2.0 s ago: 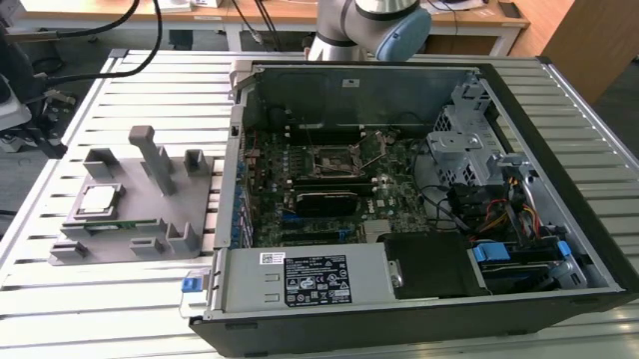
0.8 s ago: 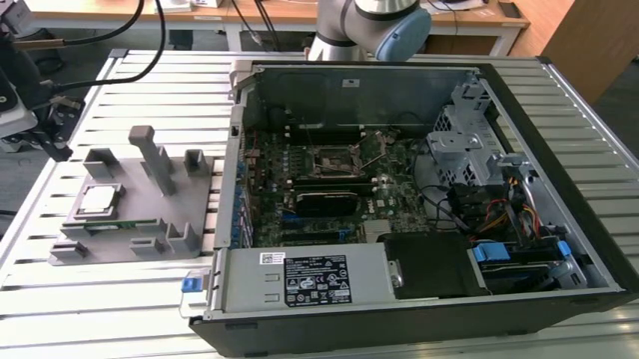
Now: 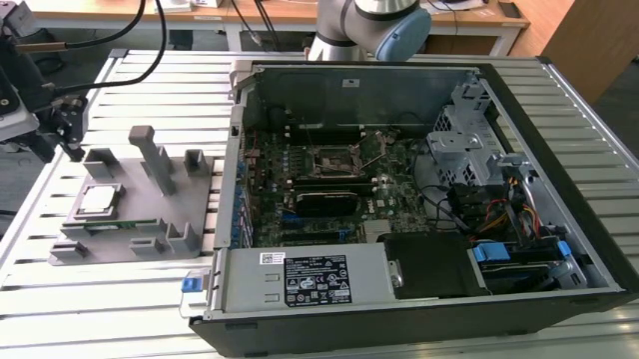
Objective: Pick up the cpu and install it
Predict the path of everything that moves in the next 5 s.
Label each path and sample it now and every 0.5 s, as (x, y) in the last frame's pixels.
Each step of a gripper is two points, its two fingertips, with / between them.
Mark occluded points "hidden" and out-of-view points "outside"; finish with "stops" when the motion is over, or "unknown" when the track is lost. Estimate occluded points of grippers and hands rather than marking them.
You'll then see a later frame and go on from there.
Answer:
gripper: (78, 162)/(59, 163) (87, 162)/(51, 164) (91, 163)/(49, 165) (92, 165)/(51, 167) (94, 167)/(52, 169) (95, 170)/(54, 172) (95, 173)/(54, 174) (95, 176)/(55, 177) (96, 178)/(57, 180) (103, 181)/(55, 183) (105, 184)/(58, 186)

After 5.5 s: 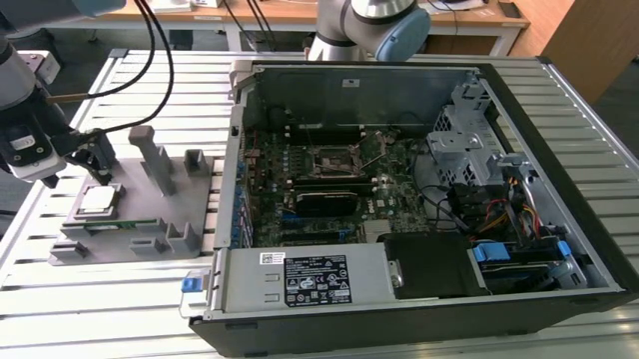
gripper: (107, 186)/(60, 188) (109, 188)/(63, 190) (111, 191)/(65, 193) (112, 193)/(67, 195) (113, 194)/(68, 196) (114, 195)/(69, 197) (115, 196)/(71, 199) (117, 198)/(73, 200) (118, 199)/(74, 201) (119, 200)/(76, 202) (116, 202)/(82, 204)

